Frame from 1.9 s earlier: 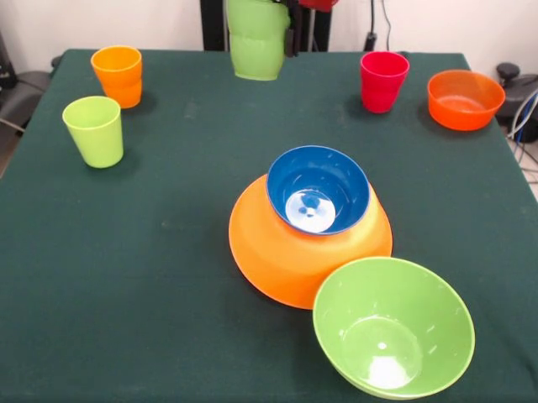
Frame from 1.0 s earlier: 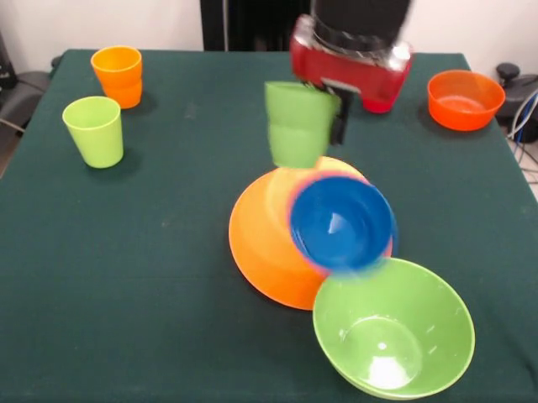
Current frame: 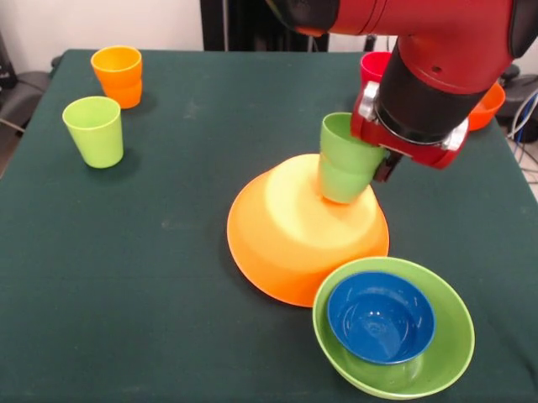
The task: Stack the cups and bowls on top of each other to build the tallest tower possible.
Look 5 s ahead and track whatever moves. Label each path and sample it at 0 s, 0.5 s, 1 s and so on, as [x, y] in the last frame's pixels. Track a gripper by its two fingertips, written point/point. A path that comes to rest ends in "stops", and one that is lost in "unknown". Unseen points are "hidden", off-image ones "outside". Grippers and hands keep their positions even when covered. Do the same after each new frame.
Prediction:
green ridged cup: [350, 157] [344, 169] [339, 174] [335, 179] [320, 176] [311, 172] [315, 163] [325, 156] [328, 154] [310, 153] [359, 247]
large orange bowl: [308, 230] [308, 230] [308, 230] [307, 230] [301, 227] [297, 225] stops
gripper: [376, 177]/[376, 177] [369, 196]/[369, 196] [362, 205]/[362, 205] [357, 208]/[348, 204] [352, 214]/[320, 198] [343, 211]/[311, 194] [347, 203]/[315, 187] [360, 189]/[328, 173] [364, 165]/[331, 149] [348, 143]/[315, 126] [335, 137]/[301, 120]

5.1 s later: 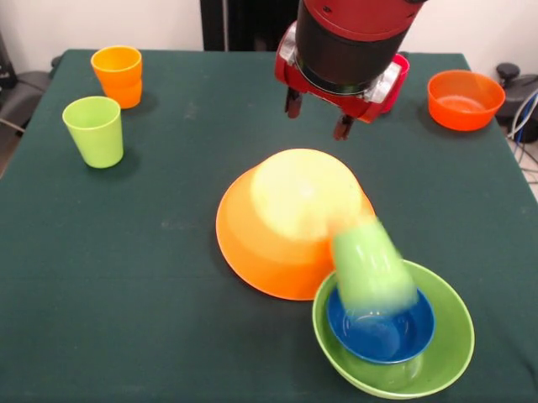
green ridged cup: [372, 270] [378, 322] stops
gripper: [336, 136]/[301, 119] [349, 135]/[313, 119] [363, 133]/[327, 118] [374, 136]/[338, 121] [388, 160]/[353, 146] [422, 152]/[387, 142] [438, 141]/[406, 134] [421, 138]/[392, 128] [436, 92]/[410, 79] [454, 109]/[429, 96] [461, 141]/[436, 129]

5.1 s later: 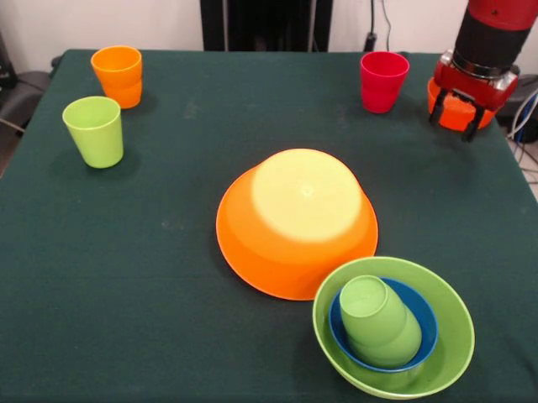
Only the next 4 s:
small red-orange bowl: [465, 100] [471, 96] [471, 96] [471, 96] [471, 96] [468, 93] [463, 89] [462, 88] [458, 86]
gripper: [465, 139]/[441, 126] [497, 120]/[472, 108] [509, 116]/[484, 103] [507, 116]/[482, 103] [512, 111]/[487, 98] [484, 119]/[462, 105] [470, 127]/[450, 113] [468, 122]/[462, 118] [465, 120]/[463, 119]

